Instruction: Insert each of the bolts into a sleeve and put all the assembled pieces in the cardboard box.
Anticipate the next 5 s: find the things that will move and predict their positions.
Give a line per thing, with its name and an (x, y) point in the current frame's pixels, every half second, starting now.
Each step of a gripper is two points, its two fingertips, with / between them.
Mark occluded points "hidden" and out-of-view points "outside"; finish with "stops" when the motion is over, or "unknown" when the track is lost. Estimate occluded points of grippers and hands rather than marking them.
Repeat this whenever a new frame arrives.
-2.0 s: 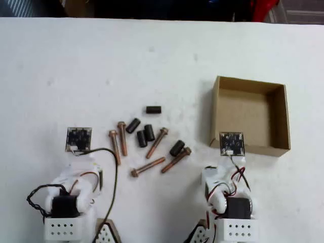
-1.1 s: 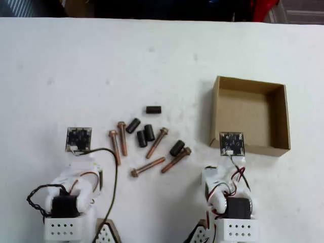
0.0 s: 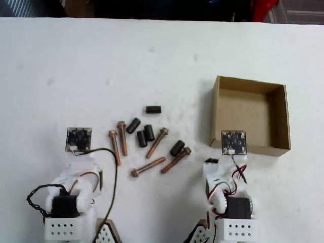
black sleeve: (149, 133) (149, 133) (149, 133) (149, 133) (149, 133) (149, 133) (149, 133) (149, 133) (151, 134) (152, 135) (153, 138)
black sleeve: (142, 139) (142, 139) (142, 139) (142, 139) (142, 139) (142, 139) (139, 140) (133, 143) stops
right gripper: (219, 162)/(223, 162) (219, 152)/(224, 152) (220, 143)/(224, 142) (212, 133)/(217, 132) (174, 127)/(181, 124) (152, 133)/(164, 126) (142, 136)/(157, 128) (140, 139)/(158, 130) (144, 138)/(159, 130) (147, 137)/(158, 132) (150, 137)/(159, 132)

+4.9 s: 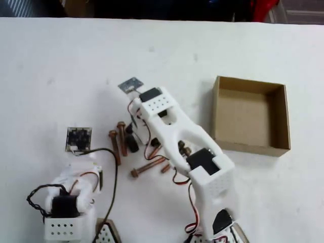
black sleeve: (153, 138) hidden hidden hidden hidden hidden hidden hidden (189, 138) (191, 133) (189, 131)
left gripper: (88, 170)/(92, 170) (88, 170)/(92, 170) (88, 170)/(92, 170) (88, 170)/(92, 170) (88, 170)/(92, 170) (87, 168)/(92, 168) (83, 155)/(88, 155) (77, 130)/(81, 131) (75, 132)/(80, 134) (87, 133)/(97, 134) (98, 135)/(111, 137)
right gripper: (148, 140)/(157, 135) (155, 125)/(164, 120) (166, 120)/(175, 113) (177, 130)/(185, 124) (187, 141)/(195, 134) (194, 145)/(203, 139) (201, 139)/(211, 134) (197, 139)/(207, 133) (186, 140)/(196, 135) (185, 133)/(196, 129) (182, 130)/(194, 126)

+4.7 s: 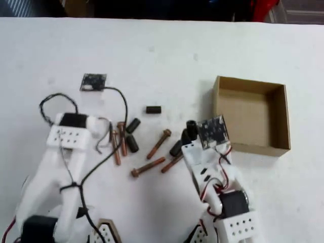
black sleeve: (192, 130) (187, 131) (184, 133) (184, 134) (184, 134) (179, 136) (170, 138) (159, 133) (151, 130) (148, 130) (146, 132)
copper bolt: (115, 147) (115, 147) (115, 147) (115, 147) (115, 147) (114, 148) (113, 148) (105, 141) (101, 134) (105, 126) (111, 117)
left gripper: (93, 133)/(105, 134) (100, 137)/(114, 139) (105, 139)/(120, 141) (106, 138)/(120, 139) (109, 138)/(120, 140) (111, 139)/(119, 140) (110, 139)/(117, 140) (102, 131)/(109, 132) (97, 123)/(104, 124) (99, 115)/(108, 115) (103, 106)/(115, 106)
right gripper: (185, 130)/(197, 126) (180, 131)/(192, 127) (177, 133)/(190, 129) (177, 134)/(190, 130) (177, 134)/(190, 130) (172, 136)/(184, 131) (163, 139)/(175, 133) (153, 134)/(164, 128) (143, 130)/(156, 124) (140, 131)/(153, 124) (138, 133)/(150, 125)

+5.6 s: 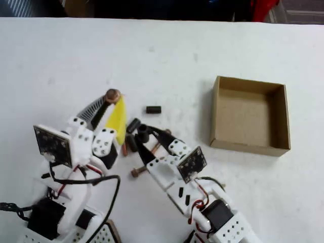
copper bolt: (117, 107) (125, 110) (132, 112) (134, 112) (135, 111) (136, 113) (139, 119) (142, 125) (143, 129) (144, 131) (144, 133)
left gripper: (108, 96)/(123, 96) (115, 99)/(129, 99) (122, 102)/(136, 103) (123, 102)/(137, 103) (125, 99)/(138, 101) (128, 101)/(140, 103) (131, 108)/(144, 110) (135, 114)/(147, 118) (137, 118)/(153, 123) (137, 118)/(161, 126) (137, 118)/(163, 126)

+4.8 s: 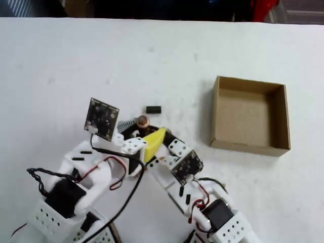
black sleeve: (144, 134) (143, 135) (142, 135) (148, 134) (164, 128) (184, 124) (194, 120) hidden hidden hidden (227, 103)
copper bolt: (145, 132) (143, 134) (142, 136) (149, 135) (165, 128) (185, 124) (201, 118) (217, 111) (230, 106) stops
left gripper: (137, 119)/(166, 128) (137, 117)/(160, 124) (135, 114)/(157, 123) (98, 108)/(117, 112) (83, 120)/(90, 121) (84, 129)/(86, 130) (84, 134)/(87, 135) (82, 138)/(85, 138) (81, 141)/(85, 142) stops
right gripper: (137, 136)/(150, 127) (137, 136)/(149, 128) (136, 137)/(148, 128) (140, 134)/(153, 126) (157, 127)/(170, 120) (176, 121)/(191, 116) (193, 114)/(208, 110) (211, 108)/(223, 106) (225, 103)/(235, 103) (223, 102)/(235, 102) (222, 99)/(238, 99)

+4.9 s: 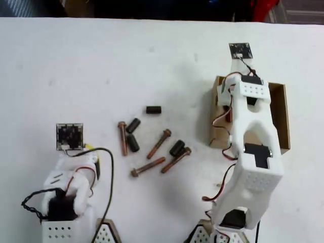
left gripper: (83, 143)/(86, 144) (83, 143)/(86, 144) (74, 145)/(77, 145) (71, 146)/(75, 146) (68, 147)/(72, 146) stops
right gripper: (222, 102)/(238, 102) (223, 90)/(238, 90) (174, 91)/(188, 87) (163, 100)/(173, 91) (152, 109)/(158, 96) (145, 116)/(148, 100) (154, 116)/(155, 101) (153, 116)/(156, 101) (151, 116)/(160, 104) (151, 115)/(159, 106) (151, 113)/(158, 105)

